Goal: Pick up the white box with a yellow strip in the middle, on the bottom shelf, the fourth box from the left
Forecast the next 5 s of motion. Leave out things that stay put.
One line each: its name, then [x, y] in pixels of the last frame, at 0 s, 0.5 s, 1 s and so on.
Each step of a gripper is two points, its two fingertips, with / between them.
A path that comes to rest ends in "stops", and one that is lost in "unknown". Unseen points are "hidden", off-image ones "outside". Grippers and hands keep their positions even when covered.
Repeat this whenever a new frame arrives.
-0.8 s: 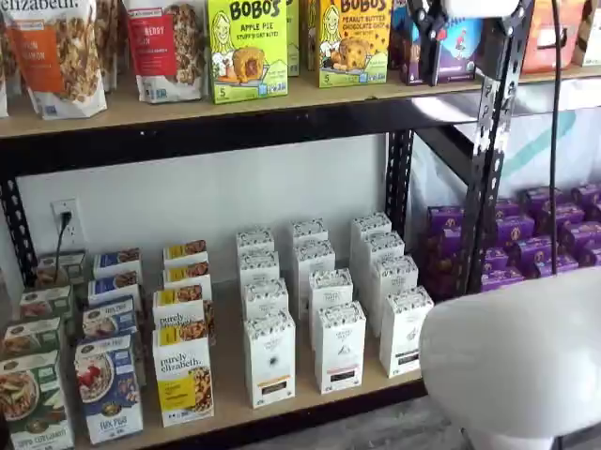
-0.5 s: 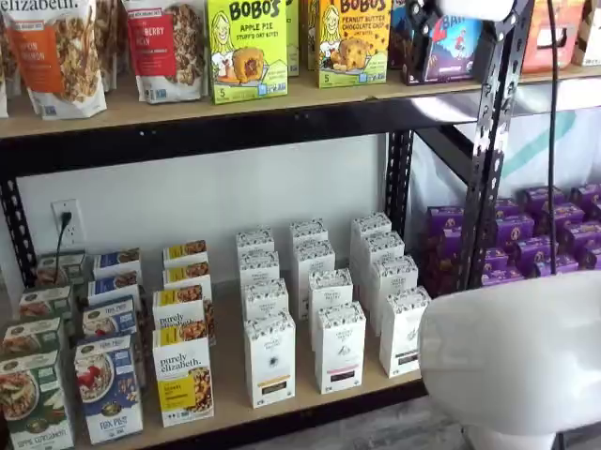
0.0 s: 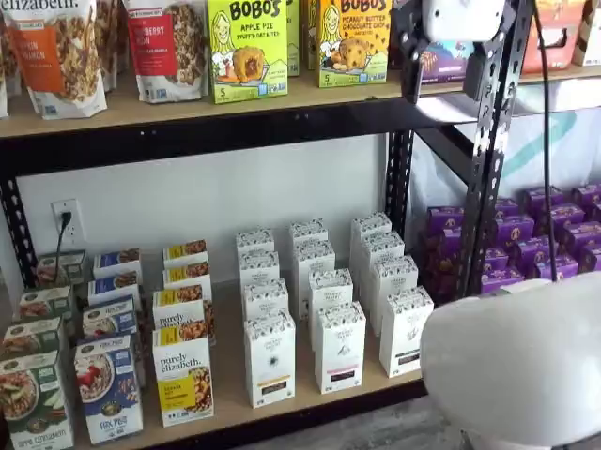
gripper: [410, 96]/[467, 93] [391, 137]/[445, 129] [370, 165]/[420, 156] [346, 194]/[395, 187] [329, 221]/[376, 211] [309, 246]/[355, 237] [296, 257]/[339, 247] [288, 266]/[330, 257] [288, 284]/[328, 273] [278, 295]/[318, 286] [269, 305]/[307, 296]

